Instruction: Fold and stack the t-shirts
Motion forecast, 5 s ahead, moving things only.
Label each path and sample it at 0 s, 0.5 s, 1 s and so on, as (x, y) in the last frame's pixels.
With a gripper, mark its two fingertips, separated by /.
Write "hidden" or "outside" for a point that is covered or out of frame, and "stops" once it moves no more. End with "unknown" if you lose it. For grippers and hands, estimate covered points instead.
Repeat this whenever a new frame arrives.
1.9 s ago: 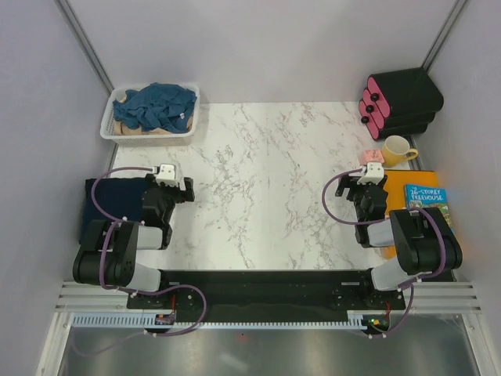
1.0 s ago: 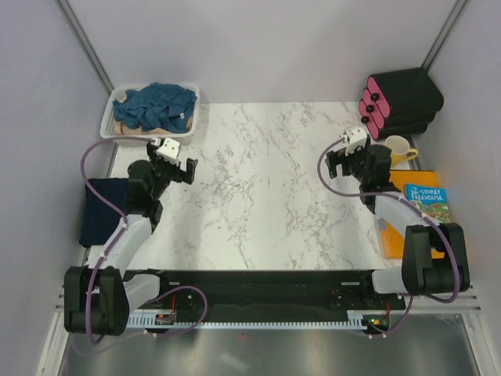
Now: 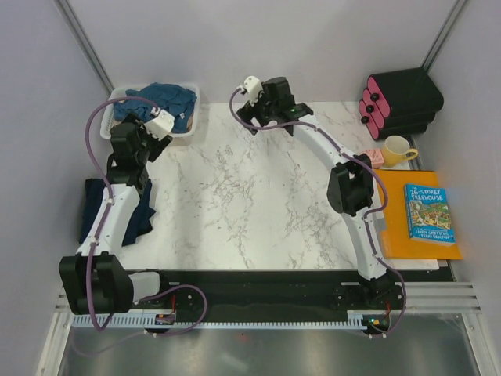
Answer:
teal blue t-shirt: (156, 107) (156, 107) (156, 107) (156, 107) (159, 100) (192, 125) (222, 162) (224, 168) (216, 162) stops
robot's left gripper: (128, 125)/(151, 139) (148, 103)/(164, 122) (147, 101)/(159, 120) (156, 119)/(156, 119) (156, 92)/(156, 92) (224, 95)/(224, 95) (254, 128)/(258, 150) (189, 114)/(211, 129) (121, 121)/(148, 129) (125, 124)/(151, 131) (126, 124)/(152, 132)
robot's right gripper: (246, 124)/(260, 106) (266, 139)/(281, 120) (279, 142)/(296, 122) (279, 142)/(296, 123) (278, 144)/(294, 125) (288, 132)/(308, 114) (313, 118)/(338, 103) (266, 170)/(278, 152) (244, 206)/(247, 186) (241, 211)/(241, 197) (236, 208)/(236, 208)

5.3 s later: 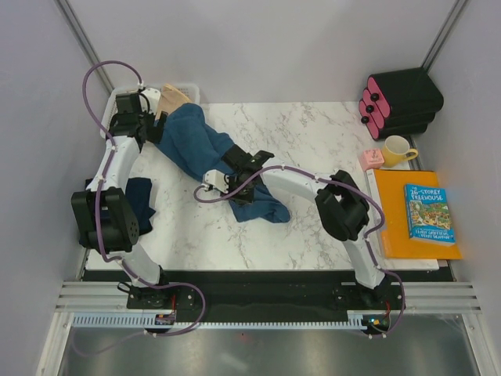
teal blue t-shirt: (215, 161) (249, 149) (288, 138) (324, 131) (328, 137) (330, 137) (328, 130) (326, 123) (322, 122) (316, 130) (328, 140)
robot's left gripper: (129, 125)/(155, 133) (144, 130)/(167, 139) (161, 115)/(180, 128) (196, 105)/(204, 116) (260, 136)/(264, 155) (291, 144)/(294, 159) (297, 148)/(303, 158) (289, 139)/(297, 149) (293, 128)/(294, 140) (268, 126)/(272, 135) (254, 112)/(259, 120)
robot's right gripper: (240, 204)/(240, 204) (259, 139)/(259, 139) (335, 46)/(335, 46) (382, 15)/(382, 15) (364, 40)/(364, 40) (377, 30)/(377, 30) (381, 3)/(381, 3) outside (352, 7)/(352, 7) (330, 7)/(330, 7) (355, 38)/(355, 38)

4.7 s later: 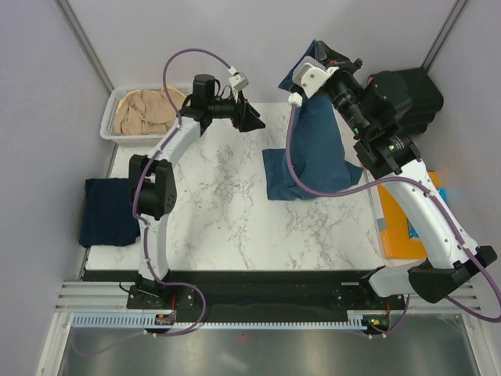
teal blue t-shirt: (312, 139) (339, 142) (331, 167) (325, 176) (320, 175) (314, 173) (304, 170) (276, 164) (258, 161) stops
robot's left gripper: (261, 116)/(266, 126) (244, 116)/(250, 123) (263, 127)/(266, 132) (275, 152)/(278, 155) (264, 161)/(271, 167) (268, 167)/(270, 169) (238, 159)/(238, 159) (189, 157)/(203, 169) (192, 156)/(207, 168) (202, 132)/(217, 145) (223, 142)/(231, 154)
robot's right gripper: (320, 40)/(320, 40) (415, 17)/(415, 17) (380, 71)/(380, 71) (362, 102)/(362, 102) (357, 103)/(357, 103) (353, 102)/(353, 102) (351, 101)/(351, 101) (342, 103)/(342, 103) stops

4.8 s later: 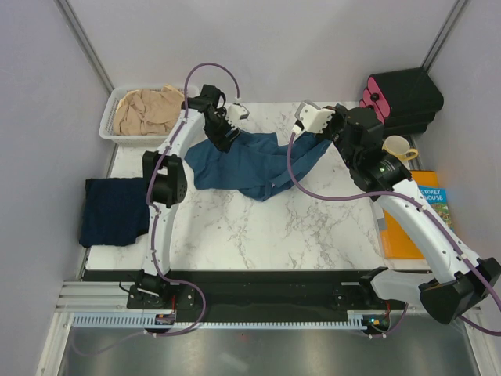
teal blue t-shirt: (257, 161) (257, 161) (257, 161) (257, 160) (254, 152) (251, 122) (272, 96) (284, 107) (274, 116) (263, 125) (269, 51)
robot's left gripper: (219, 139)/(228, 151) (230, 140)/(236, 153) (232, 139)/(238, 152) (236, 148)/(236, 148) (229, 132)/(229, 132) (193, 48)/(193, 48) (162, 41)/(162, 41) (158, 91)/(158, 91) (167, 75)/(167, 75) (180, 53)/(180, 53) (130, 1)/(130, 1)
robot's right gripper: (340, 106)/(340, 106) (340, 106)/(340, 106) (338, 107)/(338, 107) (338, 107)/(338, 107) (339, 110)/(339, 110) (357, 85)/(357, 85) (413, 15)/(413, 15) (430, 25)/(430, 25) (406, 11)/(406, 11) (360, 20)/(360, 20) outside

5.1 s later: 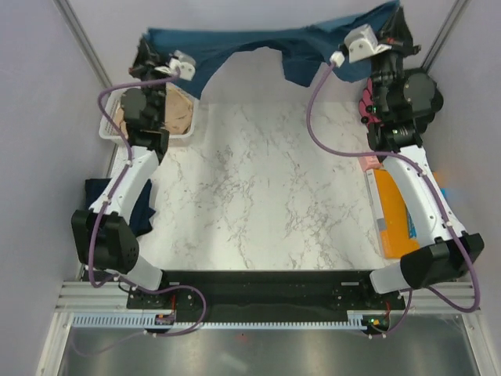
teal blue t-shirt: (271, 47) (279, 131) (281, 172) (281, 182) (281, 186) stops
robot's left gripper: (146, 36)/(146, 36) (192, 159)/(192, 159) (193, 198)/(193, 198) (191, 213)/(192, 224) (191, 206)/(191, 213) (199, 148)/(199, 148) (204, 138)/(204, 138) (207, 138)/(207, 138) (204, 130)/(204, 130) (206, 138)/(206, 138) (207, 142)/(207, 142)
robot's right gripper: (401, 3)/(401, 3) (347, 150)/(347, 150) (349, 196)/(349, 196) (353, 218)/(352, 206) (351, 204)/(351, 199) (328, 161)/(328, 161) (322, 153)/(322, 153) (321, 154)/(321, 154) (320, 155)/(320, 155) (325, 156)/(325, 156) (338, 155)/(338, 155)

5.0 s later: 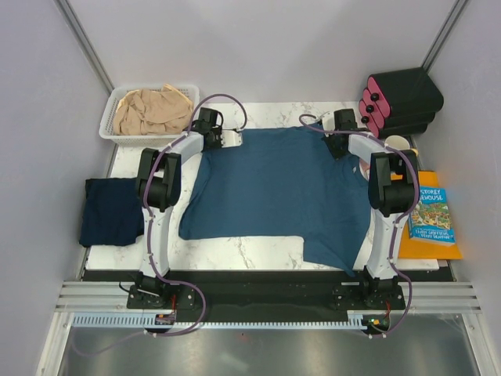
robot's left gripper: (207, 141)/(207, 141) (207, 137)/(207, 137) (209, 129)/(209, 129) (214, 135)/(214, 135) (214, 137)/(214, 137) (210, 130)/(210, 130) (208, 122)/(208, 122) (213, 119)/(213, 119) (213, 127)/(215, 132) (210, 130)/(214, 143) (212, 183)/(212, 191)
robot's right gripper: (338, 155)/(338, 155) (342, 151)/(342, 151) (351, 151)/(351, 151) (351, 151)/(351, 151) (351, 151)/(351, 151) (351, 151)/(351, 151) (351, 152)/(351, 152) (351, 153)/(351, 153) (350, 153)/(352, 152) (339, 150)/(352, 141) (339, 159)/(347, 149)

